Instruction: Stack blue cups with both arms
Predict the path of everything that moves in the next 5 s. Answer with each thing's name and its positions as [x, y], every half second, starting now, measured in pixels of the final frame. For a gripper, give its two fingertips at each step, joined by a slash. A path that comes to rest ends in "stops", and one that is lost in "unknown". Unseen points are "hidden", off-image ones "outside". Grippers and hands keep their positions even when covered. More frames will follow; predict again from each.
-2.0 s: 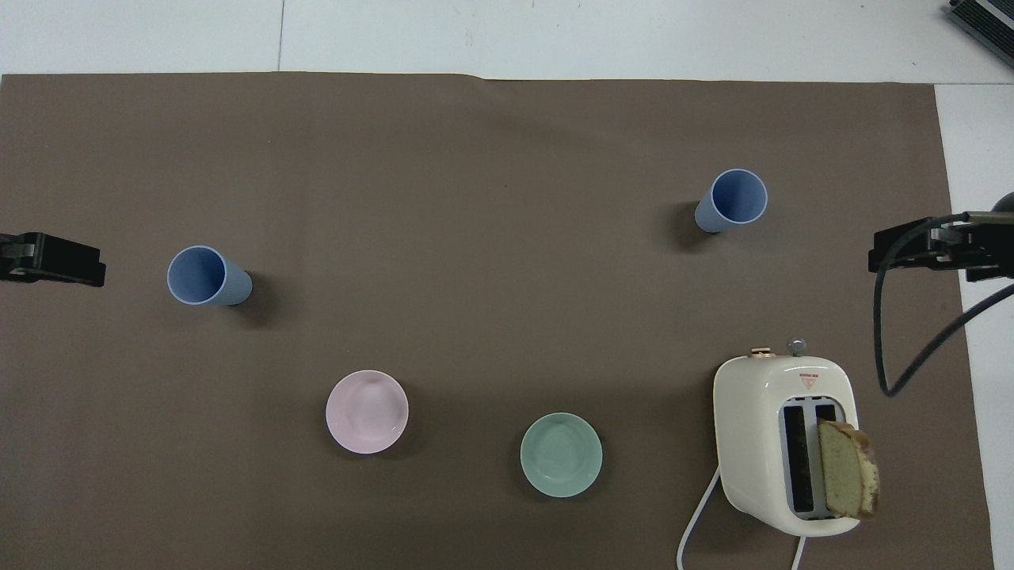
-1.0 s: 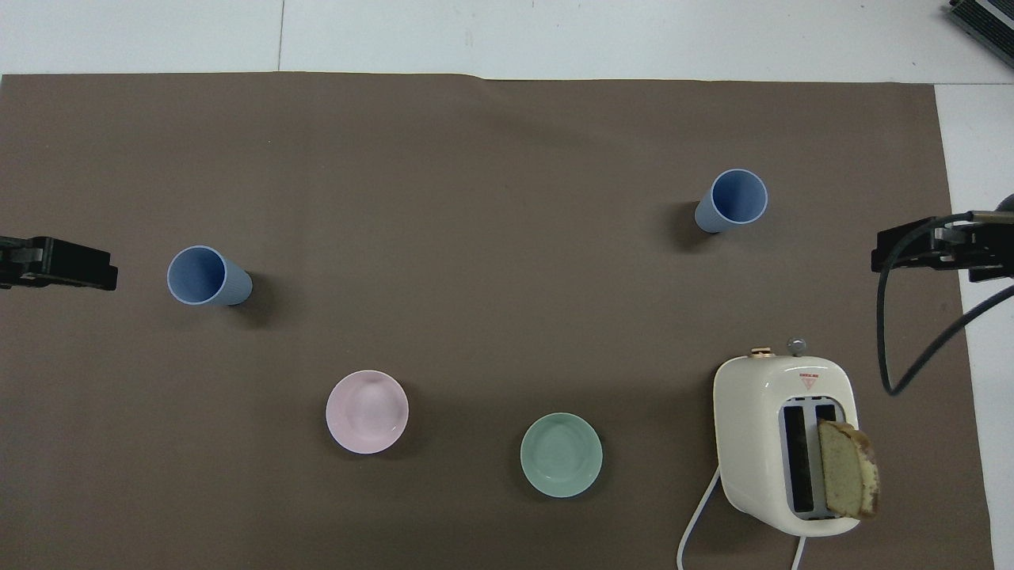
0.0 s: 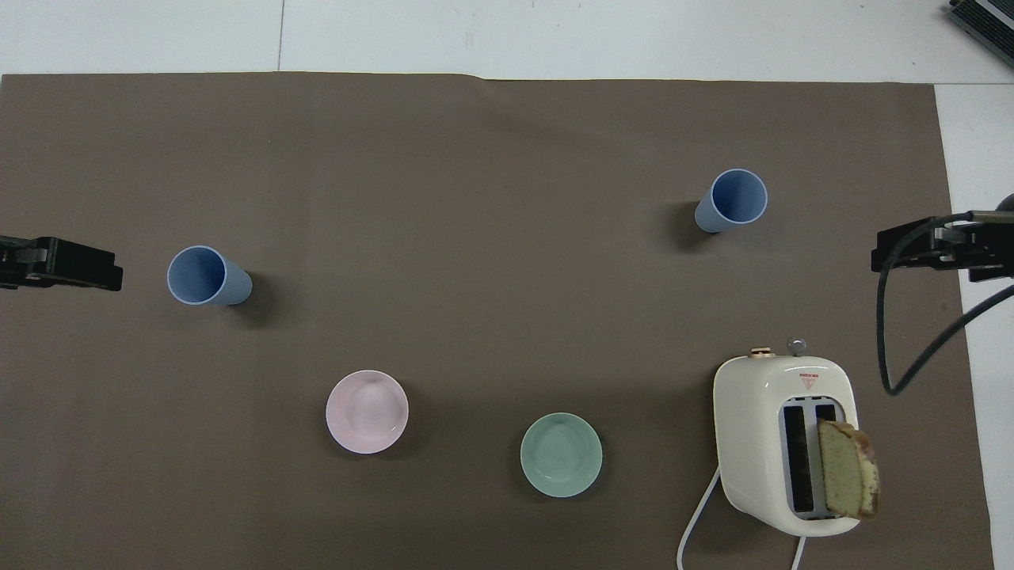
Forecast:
blue cup: [208, 277] [208, 277] [208, 277] [208, 277] [208, 277] [208, 277] [209, 277] [206, 261] [248, 222] [363, 234] [428, 260]
robot's left gripper: [111, 277]/[13, 277] [110, 278]/[13, 278] [115, 275]/[19, 276] [131, 260]/[48, 266] [155, 255]/[85, 266] [194, 272]/[134, 282] [199, 279]/[164, 283] [180, 267]/[177, 267] [191, 226]/[189, 226] [345, 244]/[342, 244] [419, 279]/[417, 280]
robot's right gripper: [965, 270]/[874, 261] [965, 270]/[874, 261] [965, 270]/[874, 261] [965, 270]/[874, 261] [966, 270]/[875, 261] [966, 270]/[875, 261] [963, 270]/[872, 261] [956, 270]/[865, 262] [958, 270]/[867, 261] [962, 267]/[871, 259] [936, 226]/[853, 220]

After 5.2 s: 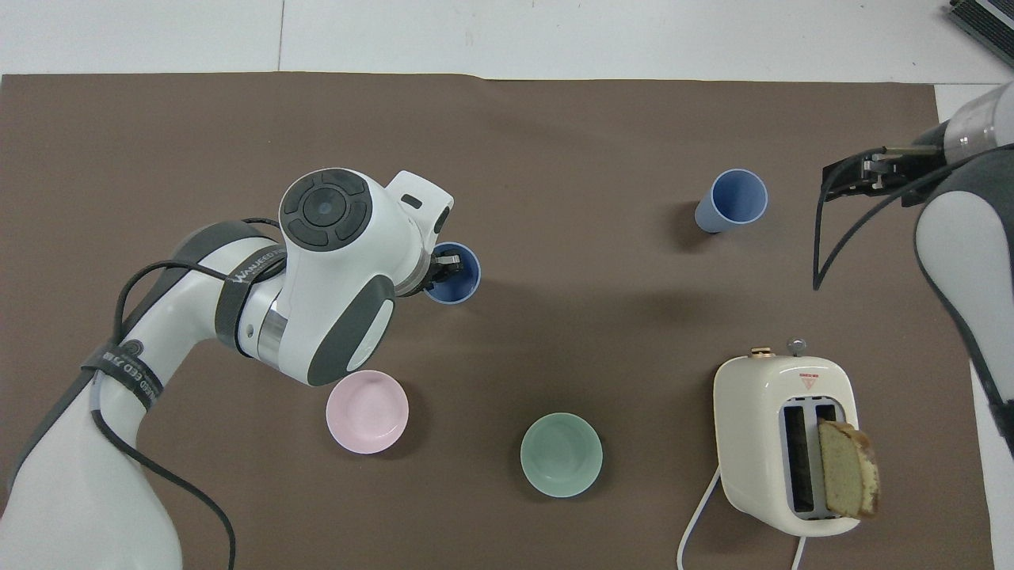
blue cup: [732, 201] [732, 201] [732, 201] [732, 201] [729, 192] [704, 182] [579, 205] [491, 228] [443, 245] [441, 252] [445, 260]
robot's left gripper: [426, 280]/[424, 281] [430, 271]/[427, 272] [432, 271]/[429, 272] [447, 267]/[410, 277] [378, 230]/[314, 251] [276, 240]/[203, 253] [210, 252]/[129, 256] [117, 238]/[26, 240] [83, 267]/outside [118, 297]/[32, 295] [75, 271]/outside
robot's right gripper: [896, 196]/[821, 191] [837, 169]/[772, 166] [803, 187]/[744, 185] [777, 207]/[742, 206] [762, 198]/[759, 198] [734, 183]/[730, 183] [600, 211]/[596, 211] [500, 236]/[497, 235] [475, 248]/[471, 247] [471, 254]/[468, 253] [475, 264]/[472, 263]

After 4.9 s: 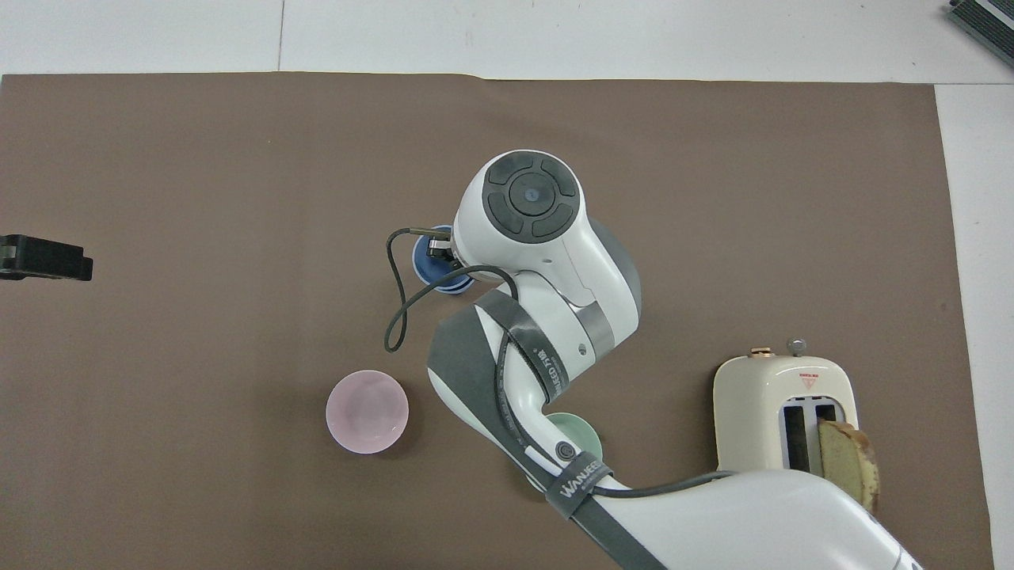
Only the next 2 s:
robot's right gripper: [474, 262]/[471, 261] [479, 266]/[469, 263] [541, 251]/[476, 237] [729, 250]/[648, 242] [884, 279]/[789, 275]

